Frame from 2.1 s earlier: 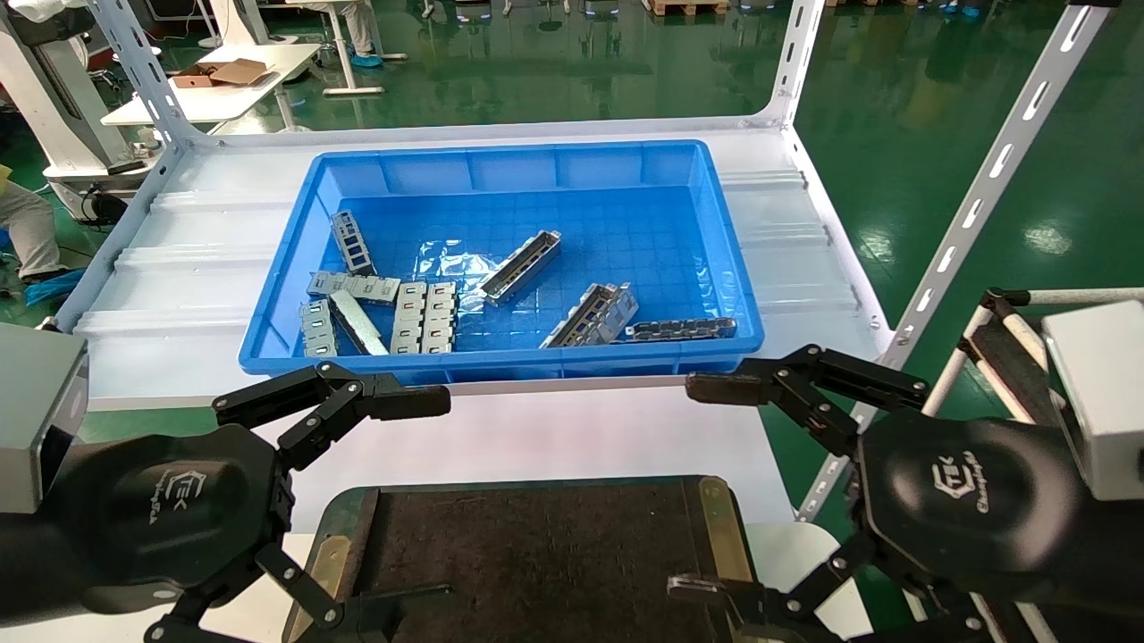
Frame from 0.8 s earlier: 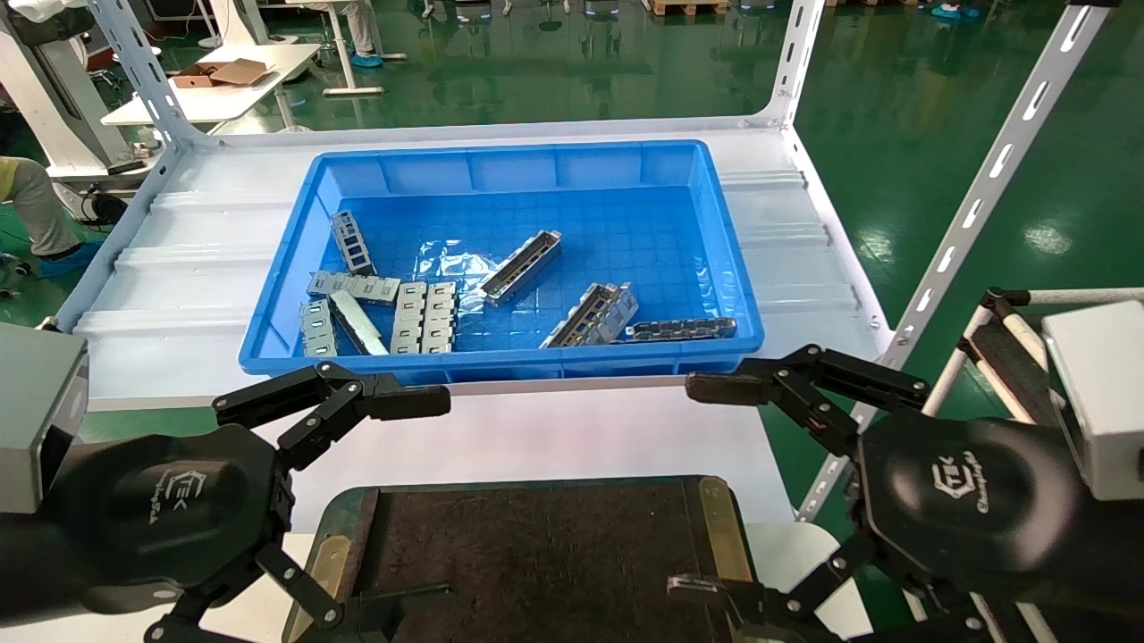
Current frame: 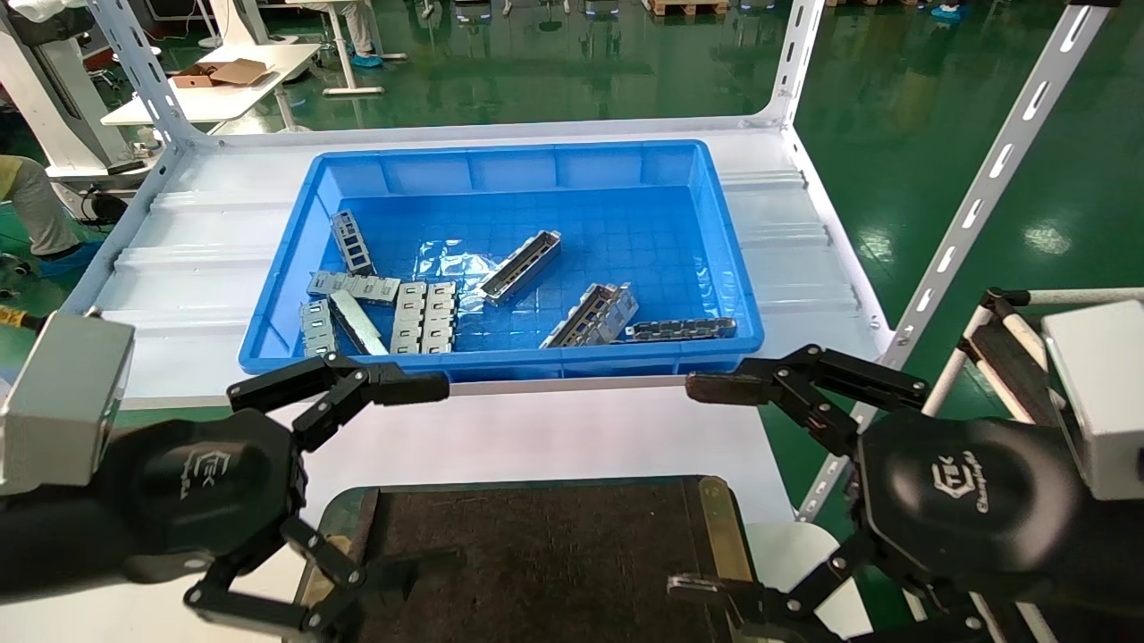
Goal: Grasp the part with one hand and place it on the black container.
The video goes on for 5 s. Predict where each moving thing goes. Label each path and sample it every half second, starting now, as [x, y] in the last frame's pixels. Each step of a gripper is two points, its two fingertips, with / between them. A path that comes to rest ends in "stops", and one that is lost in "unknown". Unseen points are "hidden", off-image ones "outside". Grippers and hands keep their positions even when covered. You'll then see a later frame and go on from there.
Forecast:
silver metal part: [520, 266] [520, 266] [520, 266] [520, 266] [520, 266] [519, 264] [517, 263] [527, 276] [552, 310] [577, 344] [596, 438]
robot's left gripper: [454, 523]/[441, 391] [506, 411]/[472, 325] [527, 314]/[482, 260] [533, 285]/[485, 244] [521, 279]/[472, 245] [519, 281]/[475, 253] [515, 282]/[489, 265] [523, 258]/[510, 249] [533, 229]/[521, 219] [554, 294]/[544, 280] [574, 464]/[564, 447]
robot's right gripper: [745, 570]/[746, 413] [745, 570]/[746, 413] [745, 570]/[746, 413] [745, 570]/[746, 413] [745, 570]/[746, 413] [738, 560]/[740, 419] [722, 528]/[725, 439] [714, 495]/[715, 466] [713, 484]/[714, 476] stops

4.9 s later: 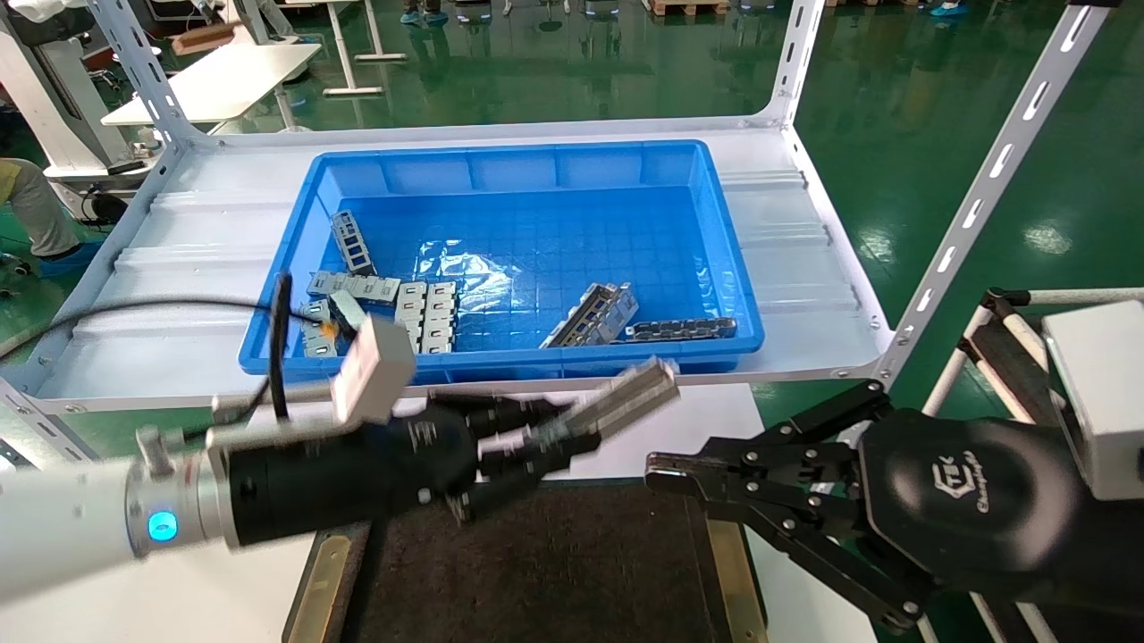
silver metal part: [602, 409] [572, 555] [556, 538] [566, 518] [564, 516] [558, 525] [558, 530] [558, 538] [532, 537] stops
black tray: [526, 582] [526, 582] [526, 582] [526, 582] [526, 582] [526, 582] [526, 582] [526, 582] [500, 584] stops
robot's left gripper: [572, 428]/[562, 411] [559, 562]/[547, 549] [553, 554]/[539, 549] [570, 528]/[557, 526] [564, 528]/[550, 529] [560, 540]/[547, 541] [561, 554]/[547, 555] [562, 562]/[542, 565] [562, 535]/[524, 541] [584, 510]/[529, 511] [593, 513]/[535, 493]
robot's right gripper: [713, 484]/[714, 476] [713, 484]/[714, 476] [713, 484]/[714, 476] [713, 484]/[714, 476] [713, 484]/[714, 476] [713, 484]/[714, 476] [713, 484]/[714, 476] [714, 496]/[715, 466] [721, 528]/[725, 440] [738, 560]/[740, 419] [745, 570]/[746, 413]

